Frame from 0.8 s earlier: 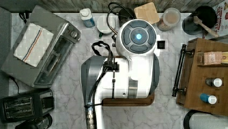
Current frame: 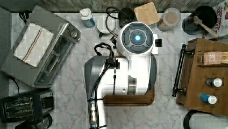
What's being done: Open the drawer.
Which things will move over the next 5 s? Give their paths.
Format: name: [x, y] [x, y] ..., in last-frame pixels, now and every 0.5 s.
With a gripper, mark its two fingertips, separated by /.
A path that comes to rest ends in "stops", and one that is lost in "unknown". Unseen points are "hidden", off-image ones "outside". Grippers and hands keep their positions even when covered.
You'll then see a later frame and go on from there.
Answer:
gripper: [134, 58]/[119, 45] [146, 56]/[128, 49] [168, 59]/[151, 52] [190, 65]/[173, 58] [191, 69]/[174, 63] [188, 67]/[172, 64] [189, 62]/[172, 59] [189, 64]/[173, 59] [185, 65]/[170, 60] [185, 71]/[170, 66] [186, 71]/[171, 66]

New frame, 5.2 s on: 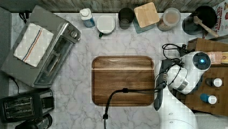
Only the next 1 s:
wooden drawer with black handle: [202, 74] [199, 74] [190, 72]
gripper: [183, 70]/[169, 64] [182, 70]/[168, 64] [168, 67]/[156, 59]

